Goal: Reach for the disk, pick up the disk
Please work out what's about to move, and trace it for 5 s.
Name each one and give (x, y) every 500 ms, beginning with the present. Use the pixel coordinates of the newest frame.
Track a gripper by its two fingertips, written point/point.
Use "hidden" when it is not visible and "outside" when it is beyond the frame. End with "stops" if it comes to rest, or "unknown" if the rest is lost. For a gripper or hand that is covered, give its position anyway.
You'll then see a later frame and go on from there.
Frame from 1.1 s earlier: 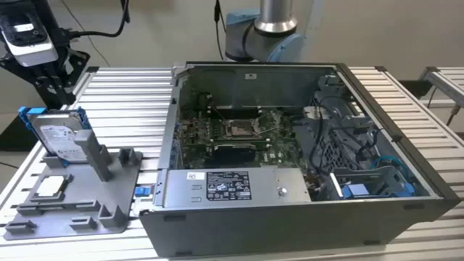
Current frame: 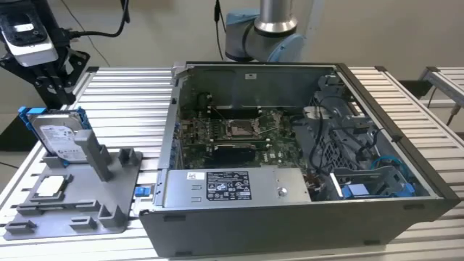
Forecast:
gripper: (73, 101)/(73, 101) (72, 100)/(72, 100) (65, 97)/(65, 97) (53, 96)/(53, 96) (41, 96)/(41, 96) (32, 96)/(32, 96) stops

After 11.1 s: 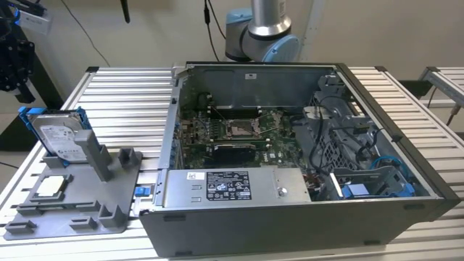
gripper: (31, 100)/(31, 100) (32, 101)/(32, 101) (33, 103)/(33, 103) (34, 103)/(34, 103) (34, 103)/(34, 103) (34, 103)/(34, 103) (36, 103)/(36, 103) (40, 105)/(40, 105) stops

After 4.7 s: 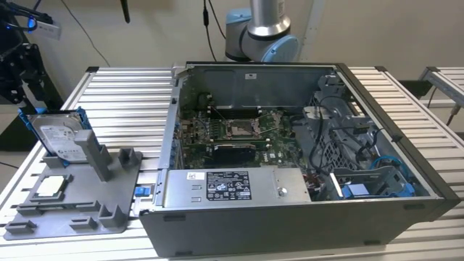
gripper: (41, 106)/(41, 106) (41, 106)/(41, 106) (41, 106)/(41, 106) (43, 108)/(43, 108) (42, 110)/(42, 110) (51, 95)/(28, 123) (52, 97)/(30, 125) (53, 98)/(31, 126) (53, 99)/(31, 126) stops

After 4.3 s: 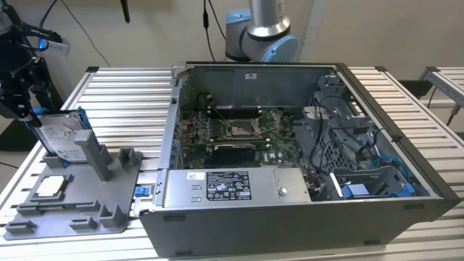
gripper: (53, 100)/(32, 127) (54, 101)/(33, 129) (55, 101)/(33, 129) (55, 103)/(34, 130) (57, 105)/(36, 133) (59, 109)/(39, 136) (61, 112)/(41, 139) (63, 115)/(44, 142) (64, 117)/(45, 144) (58, 134)/(58, 134) (58, 134)/(58, 134)

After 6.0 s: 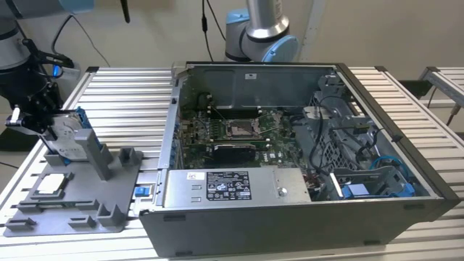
hard disk in blue caddy: (63, 135) (63, 135) (63, 135) (63, 134) (63, 133) (63, 132) (62, 131) (60, 128) (58, 124) (55, 120) (53, 117)
gripper: (58, 134)/(58, 134) (58, 134)/(58, 134) (58, 134)/(58, 134) (58, 134)/(58, 134) (58, 134)/(58, 134) (57, 132)/(57, 132) (54, 129)/(54, 129) (52, 125)/(52, 125) (49, 121)/(49, 121) (47, 117)/(47, 117) (43, 112)/(43, 112)

